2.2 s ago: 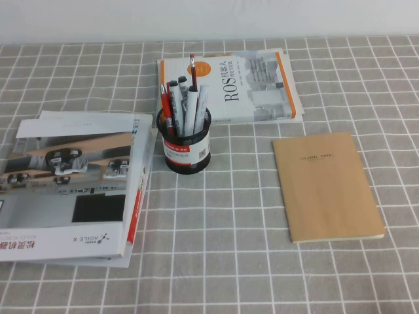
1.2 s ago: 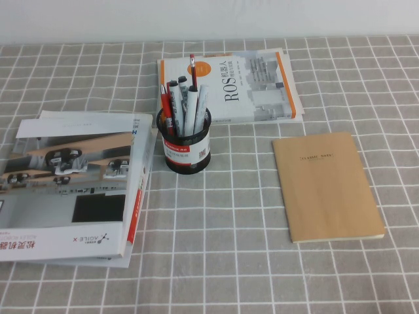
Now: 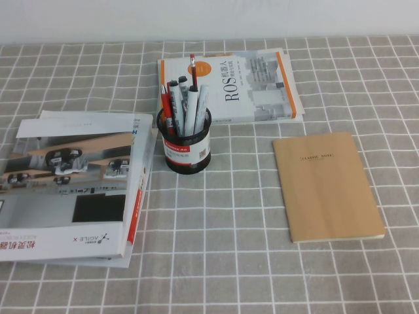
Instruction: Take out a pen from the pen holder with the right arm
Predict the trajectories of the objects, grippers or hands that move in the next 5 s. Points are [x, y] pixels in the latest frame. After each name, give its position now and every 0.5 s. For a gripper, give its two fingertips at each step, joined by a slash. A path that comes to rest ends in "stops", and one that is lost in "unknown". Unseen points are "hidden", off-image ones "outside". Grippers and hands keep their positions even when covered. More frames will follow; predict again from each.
black robot gripper: outside outside outside [302, 219]/[305, 196] [261, 187]/[262, 158] [220, 154]/[218, 120] [203, 132]/[204, 100] [192, 113]/[197, 84] [189, 109]/[198, 81] [189, 110]/[202, 81] [189, 110]/[205, 81]

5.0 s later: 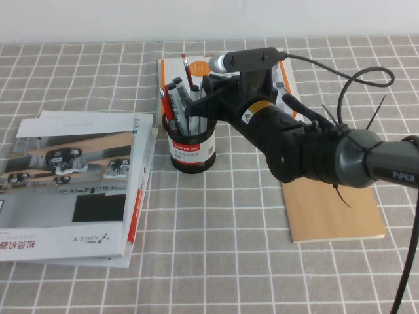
black robot gripper: [189, 110]/[205, 81] [186, 106]/[198, 77] [178, 98]/[187, 69] [155, 82]/[162, 54] [153, 96]/[161, 72] [155, 95]/[164, 70] [154, 87]/[167, 60] [152, 61]/[165, 35] [156, 32]/[165, 13] [164, 88]/[171, 63] [164, 74]/[169, 52]

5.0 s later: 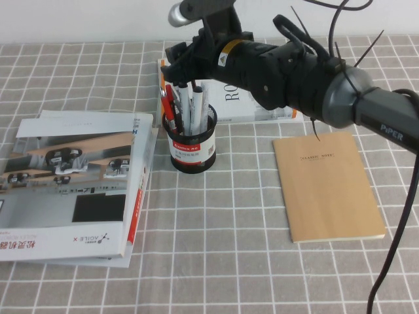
dark red pencil: [198, 103] [198, 103] [198, 103] [197, 92] [197, 78] [237, 65] [261, 91] [259, 166] [261, 183] [262, 191] [261, 197]
black robot gripper: [164, 74]/[169, 52] [169, 78]/[174, 58] [170, 84]/[177, 63] [174, 70]/[180, 53] [179, 52]/[183, 39] outside outside [234, 115]/[241, 110] [244, 138]/[251, 134] [245, 145]/[257, 143] [245, 143]/[262, 142]

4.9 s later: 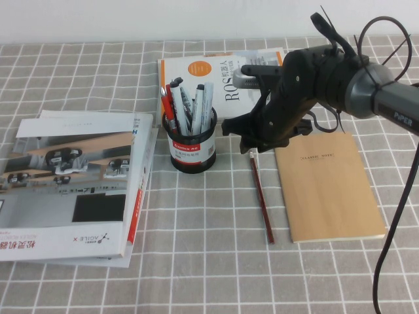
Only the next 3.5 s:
black robot gripper: [243, 150]/[261, 148] [252, 116]/[268, 114] [310, 113]/[330, 113] outside outside outside outside outside

